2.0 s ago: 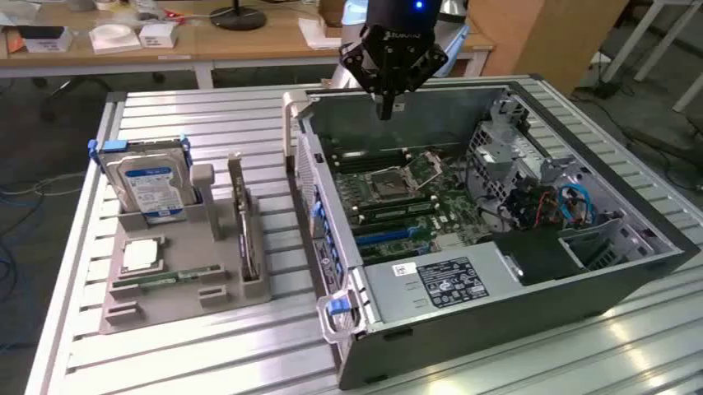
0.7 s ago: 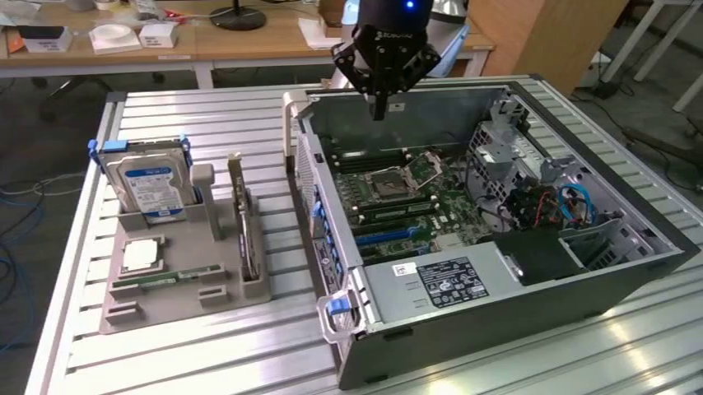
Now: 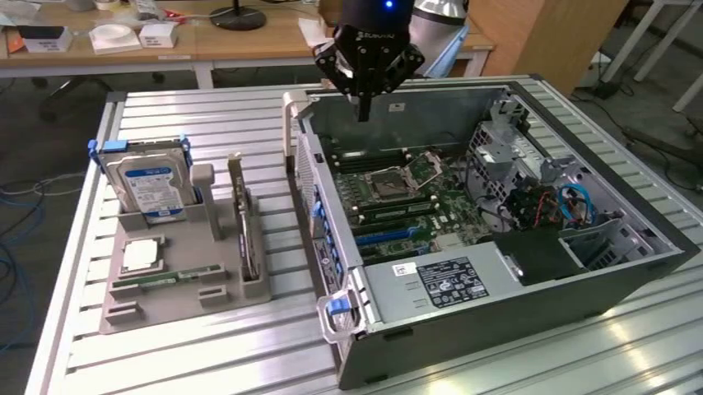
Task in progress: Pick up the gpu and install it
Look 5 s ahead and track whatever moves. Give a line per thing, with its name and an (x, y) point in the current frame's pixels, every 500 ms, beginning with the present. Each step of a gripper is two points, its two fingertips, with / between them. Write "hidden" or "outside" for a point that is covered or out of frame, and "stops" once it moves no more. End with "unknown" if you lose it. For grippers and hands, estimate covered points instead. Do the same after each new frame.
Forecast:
black two-finger gripper: (359, 121)/(366, 121) (348, 122)/(355, 122) (339, 123)/(346, 123) (330, 124)/(337, 124) (320, 124)/(327, 124) (310, 125)/(316, 125) (298, 126)/(305, 126) (287, 127)/(293, 127) (276, 128)/(282, 128) (265, 129)/(271, 129) (254, 130)/(260, 130)

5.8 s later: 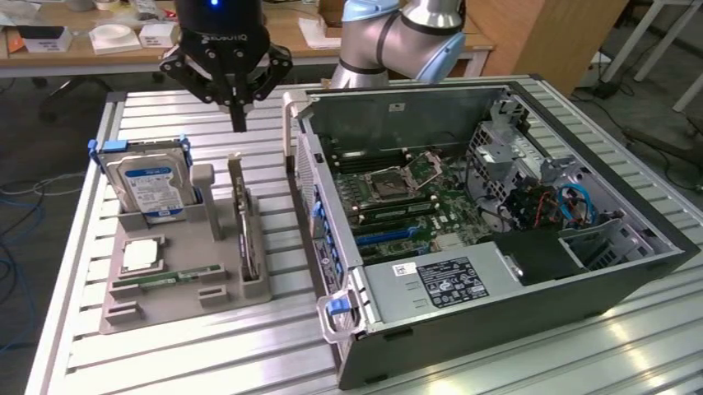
black two-finger gripper: (236, 132)/(243, 132) (233, 132)/(239, 132) (229, 132)/(236, 132) (226, 133)/(232, 133) (223, 133)/(234, 133) (220, 133)/(236, 133) (213, 134)/(242, 132) (212, 136)/(244, 133) (212, 140)/(244, 137) (212, 146)/(244, 144) (212, 154)/(244, 151)

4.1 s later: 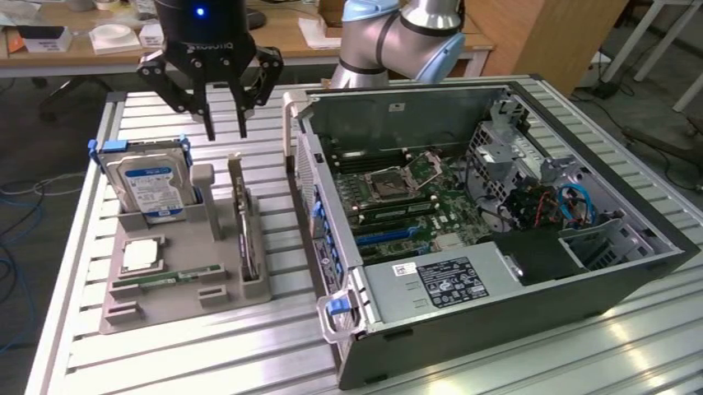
black two-finger gripper: (212, 140)/(244, 138) (212, 148)/(244, 145) (213, 155)/(244, 153) (213, 163)/(245, 160) (213, 170)/(245, 167) (214, 177)/(245, 174) (214, 184)/(245, 181) (215, 191)/(246, 188) (217, 199)/(246, 195) (218, 205)/(247, 202) (219, 211)/(249, 207)

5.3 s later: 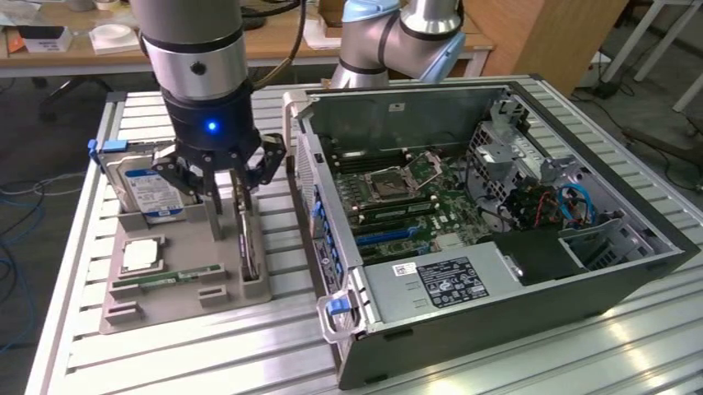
black two-finger gripper: (220, 214)/(249, 210) (220, 218)/(250, 214) (221, 222)/(250, 218) (221, 223)/(250, 218) (221, 223)/(250, 219) (222, 224)/(250, 219) (223, 226)/(251, 223) (225, 229)/(253, 225) (228, 231)/(256, 227) stops

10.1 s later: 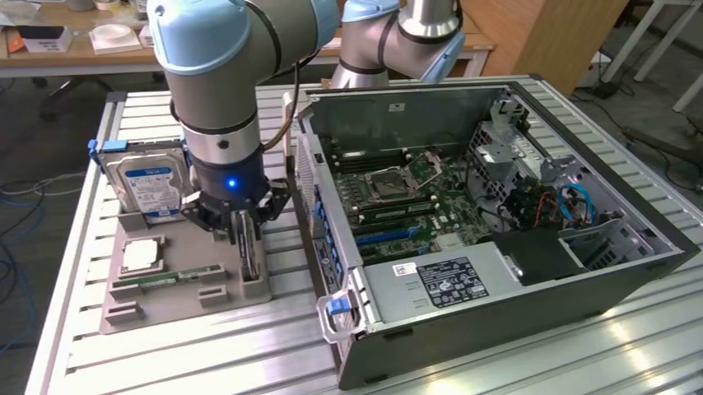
slim graphics card: (244, 223) (244, 223) (244, 223) (244, 223) (243, 217) (241, 210) (240, 202) (238, 192) (236, 180) (234, 166) (233, 158)
black two-finger gripper: (233, 244)/(259, 239) (237, 244)/(255, 240) (241, 244)/(253, 241) (241, 244)/(253, 241) (239, 237)/(252, 235) (237, 228)/(251, 226) (235, 220)/(250, 218) (233, 209)/(248, 207) (231, 197)/(246, 195) (228, 184)/(245, 182) (226, 176)/(244, 173)

